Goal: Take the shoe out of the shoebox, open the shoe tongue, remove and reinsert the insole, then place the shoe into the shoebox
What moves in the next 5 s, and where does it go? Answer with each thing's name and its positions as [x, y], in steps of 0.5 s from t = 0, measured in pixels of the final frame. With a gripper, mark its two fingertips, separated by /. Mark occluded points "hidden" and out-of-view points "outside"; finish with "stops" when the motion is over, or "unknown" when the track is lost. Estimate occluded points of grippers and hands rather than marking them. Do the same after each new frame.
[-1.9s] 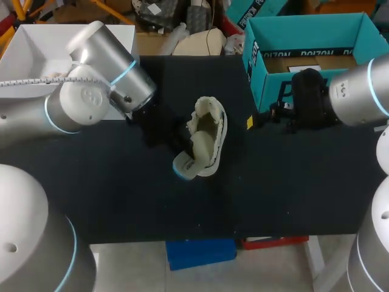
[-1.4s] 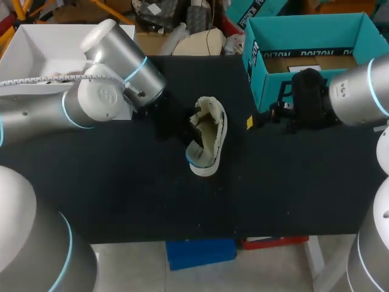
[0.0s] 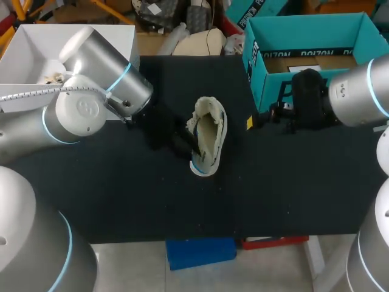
robot's left gripper: [204, 151]/[197, 156] [200, 151]/[199, 152] [206, 140]/[205, 140] [206, 148]/[204, 148] [215, 137]/[202, 142] [213, 134]/[196, 140] [202, 146]/[202, 146] [204, 153]/[204, 153] [213, 130]/[213, 130] [189, 77]/[189, 77] [203, 90]/[203, 90]

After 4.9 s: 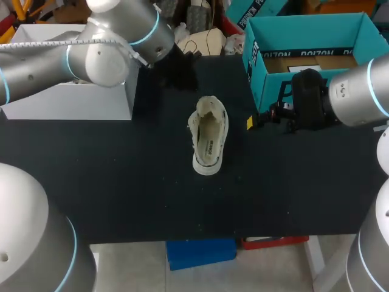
robot's left gripper: [199, 86]/[199, 86] [212, 112]/[212, 112] [214, 117]/[214, 117] [193, 99]/[193, 99] [174, 98]/[168, 108] [179, 92]/[164, 116] [179, 92]/[164, 116] [176, 98]/[164, 109] [180, 105]/[167, 110] [196, 114]/[183, 113] [203, 124]/[192, 123]

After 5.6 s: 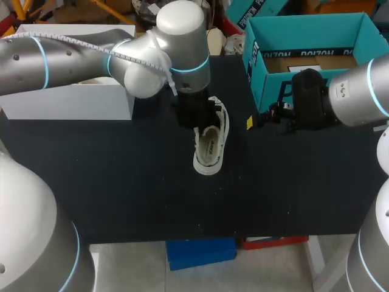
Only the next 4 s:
white sneaker: [210, 135] [205, 92] [186, 52] [115, 29] [76, 41] [77, 52] [85, 65] [88, 69] [88, 69]
white insole with blue edge: [210, 138] [207, 96] [204, 63] hidden hidden hidden hidden hidden hidden
robot's left gripper: [204, 128]/[200, 127] [206, 102]/[205, 102] [179, 41]/[178, 41] [103, 26]/[103, 26] [70, 44]/[70, 45] [76, 54]/[76, 55] [85, 65]/[85, 66] [92, 52]/[89, 67] [105, 40]/[104, 63]

